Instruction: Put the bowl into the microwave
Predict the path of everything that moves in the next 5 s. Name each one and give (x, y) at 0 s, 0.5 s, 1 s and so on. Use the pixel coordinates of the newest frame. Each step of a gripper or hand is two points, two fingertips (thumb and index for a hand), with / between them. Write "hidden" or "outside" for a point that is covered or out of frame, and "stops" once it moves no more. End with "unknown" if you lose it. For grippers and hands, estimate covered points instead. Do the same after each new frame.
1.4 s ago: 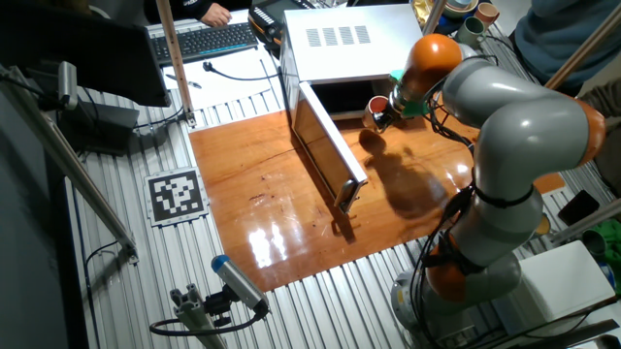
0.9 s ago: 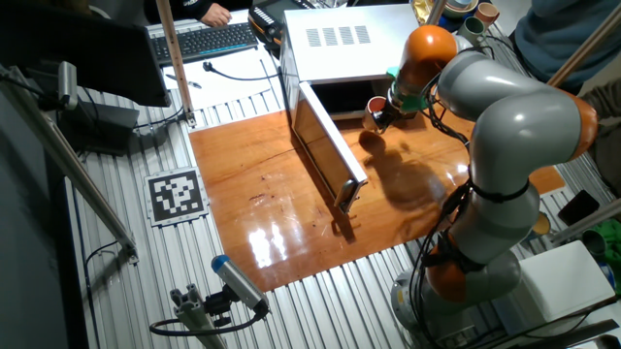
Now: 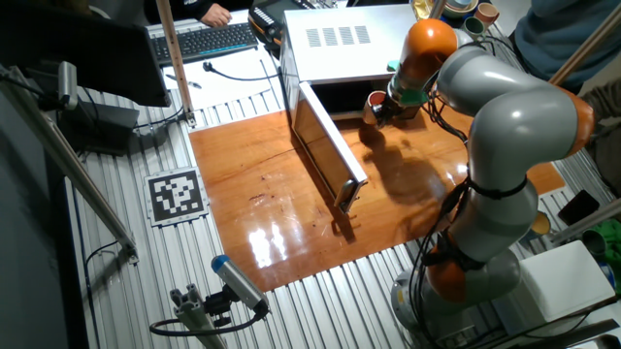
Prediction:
pink cup: (375, 108) (374, 105) (373, 102) (372, 100) (370, 99) (369, 99) (369, 99) (368, 98) stops
gripper: (379, 122)/(383, 122) (376, 116)/(380, 115) (376, 112)/(379, 111) (374, 110)/(378, 110) (372, 109)/(376, 109) stops

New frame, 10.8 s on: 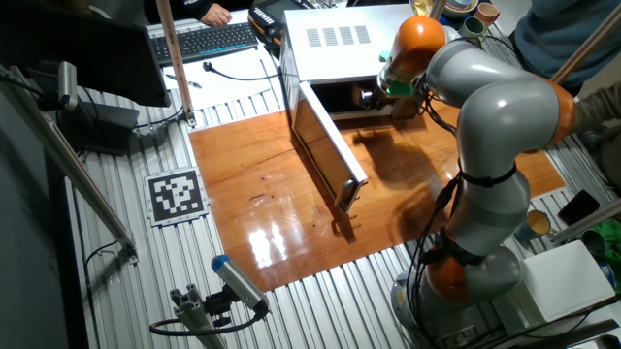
gripper: (363, 108)/(376, 108) (365, 109)/(378, 109) (367, 112)/(380, 111) (370, 114)/(383, 114) (371, 116)/(384, 116) (371, 116)/(384, 116) (371, 116)/(384, 116) (369, 116)/(387, 115) (371, 119)/(389, 118) (380, 127)/(395, 127) (387, 128)/(396, 127)

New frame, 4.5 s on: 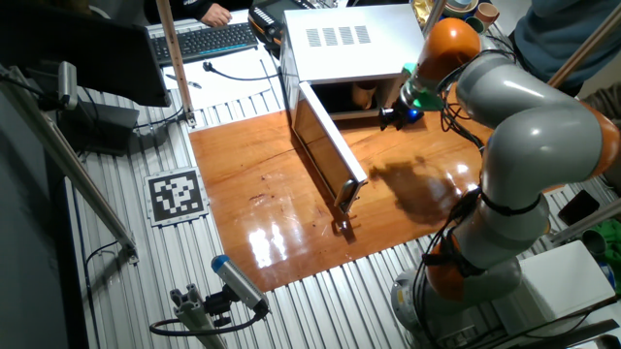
hand on the right: outside outside outside outside (588, 160)/(580, 167) (582, 181)/(572, 191) (589, 195)/(581, 204) (563, 107)/(553, 113) outside outside outside
gripper: (380, 127)/(395, 127) (387, 128)/(396, 127) (391, 128)/(391, 128) (391, 128)/(391, 128) (391, 128)/(391, 128) (386, 135)/(386, 135) (389, 136)/(389, 136) (389, 136)/(389, 136) (389, 136)/(389, 136) (387, 135)/(387, 135) (379, 134)/(379, 134)

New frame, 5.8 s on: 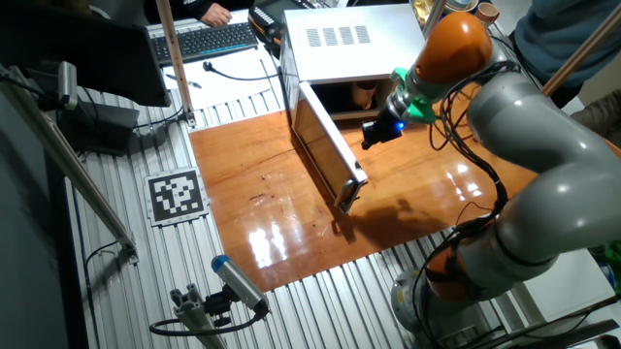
microwave door: (326, 148) (326, 148) (326, 148) (326, 148) (326, 148) (326, 148) (326, 148) (328, 147) (333, 144) (339, 139) (345, 133)
hand on the right: outside outside outside outside outside (549, 97)/(540, 105) (540, 126)/(533, 133) outside outside (536, 111)/(528, 116) outside
gripper: (364, 146)/(364, 146) (365, 148)/(365, 148) (365, 148)/(365, 148) (359, 151)/(359, 151) (346, 159)/(346, 159) (340, 157)/(340, 157) (335, 153)/(335, 153) (334, 150)/(334, 150) (339, 144)/(339, 144) (346, 137)/(346, 137) (349, 136)/(349, 136)

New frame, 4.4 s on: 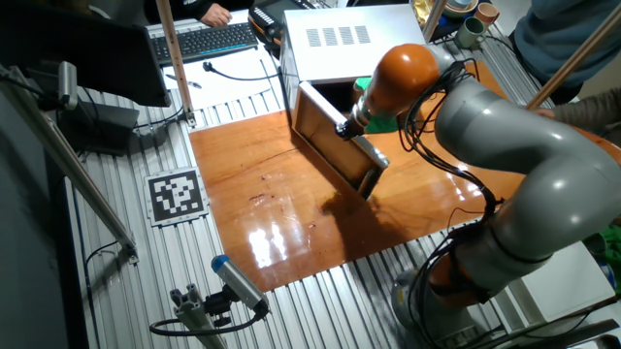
microwave door: (338, 141) (344, 134) (349, 127) (352, 122) (353, 120) (354, 118) (354, 115) (354, 111) stops
gripper: (344, 138)/(344, 138) (349, 136)/(349, 136) (349, 136)/(349, 136) (349, 136)/(349, 136) (350, 135)/(350, 135) (358, 118)/(358, 118) (369, 109)/(369, 109) (376, 105)/(376, 105) (371, 104)/(371, 104) stops

